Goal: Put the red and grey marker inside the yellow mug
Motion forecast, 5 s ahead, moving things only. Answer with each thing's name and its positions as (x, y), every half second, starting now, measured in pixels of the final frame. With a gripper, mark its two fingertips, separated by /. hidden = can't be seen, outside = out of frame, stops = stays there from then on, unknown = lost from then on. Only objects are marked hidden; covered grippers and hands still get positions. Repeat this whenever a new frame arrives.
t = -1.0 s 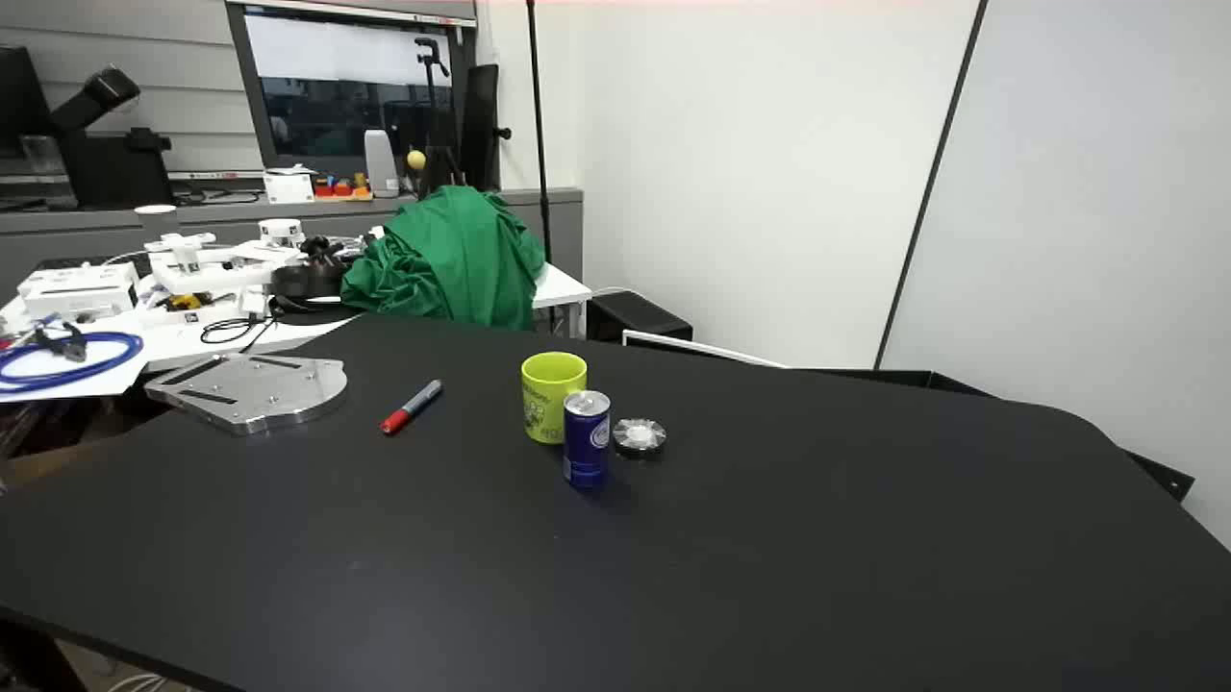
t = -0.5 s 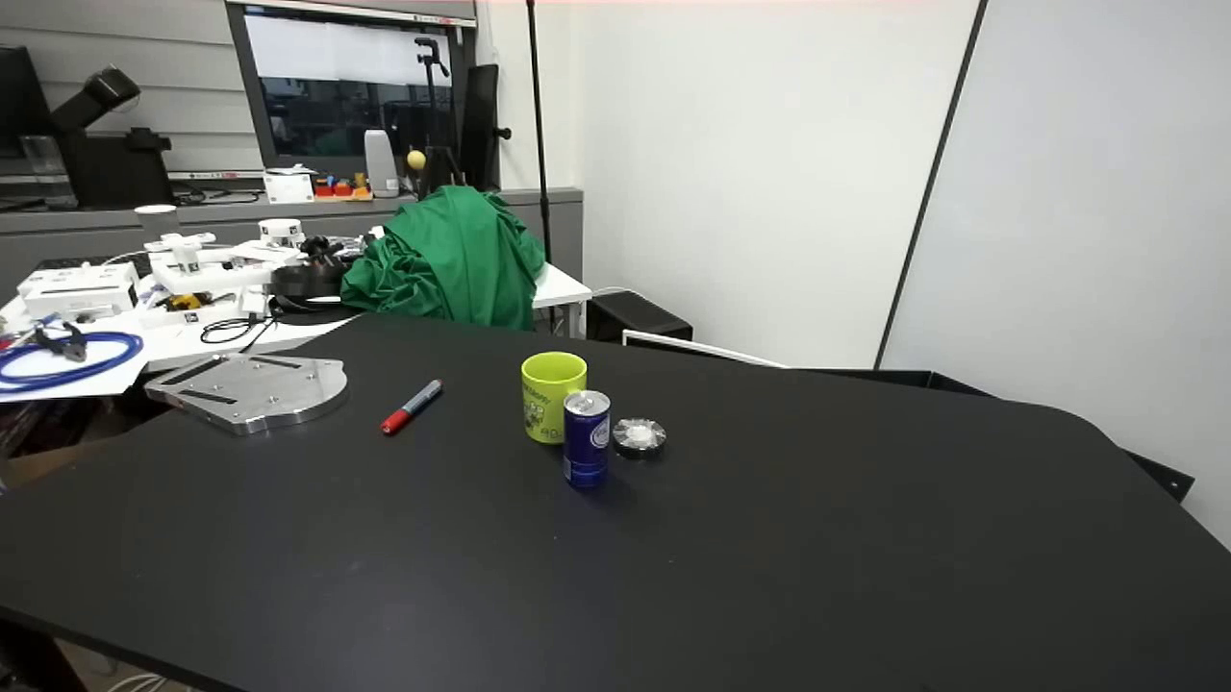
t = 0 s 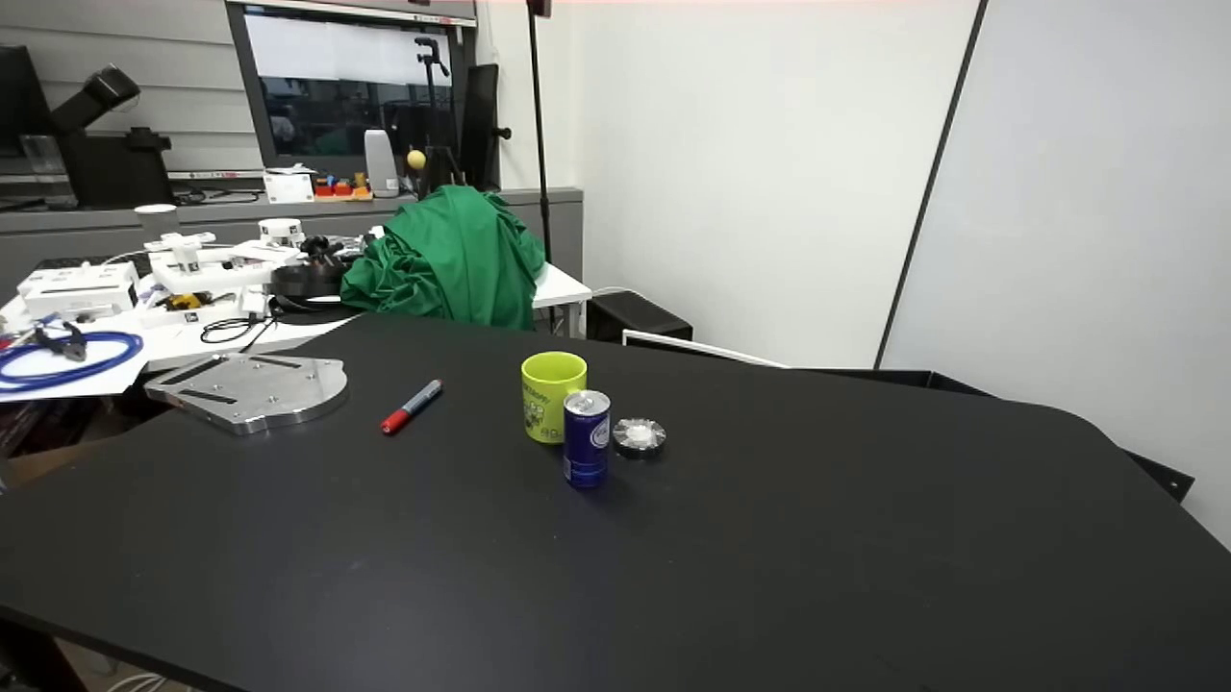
red and grey marker: (412, 406) (412, 406) (412, 406) (412, 406) (412, 406) (412, 406) (412, 406) (412, 406) (416, 407) (434, 404) (465, 368)
gripper: (539, 16)/(426, 5) (477, 158)/(393, 152) (448, 254)/(394, 243) (408, 308)/(365, 292) (404, 372)/(356, 355) (409, 422)/(357, 405) (422, 438)/(369, 422) (425, 429)/(373, 413) (432, 429)/(398, 419) (432, 422)/(421, 419) (451, 382)/(440, 377)

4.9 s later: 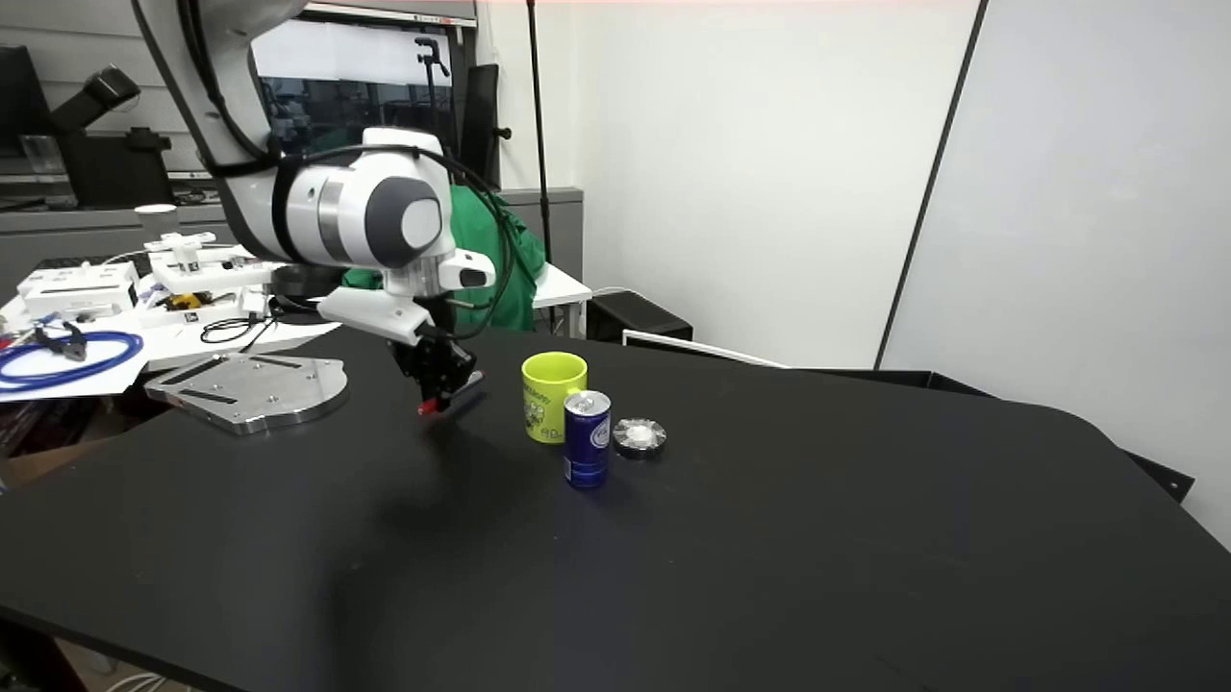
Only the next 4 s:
red and grey marker: (450, 392) (505, 301) (585, 309) (566, 314) (521, 269) (527, 289) (530, 323) (542, 369) (548, 386)
gripper: (445, 406)/(433, 402) (487, 302)/(477, 297) (568, 311)/(560, 307) (544, 309)/(539, 308) (501, 256)/(500, 256) (512, 275)/(514, 273) (516, 315)/(518, 310) (512, 321)/(515, 311) (496, 244)/(500, 222)

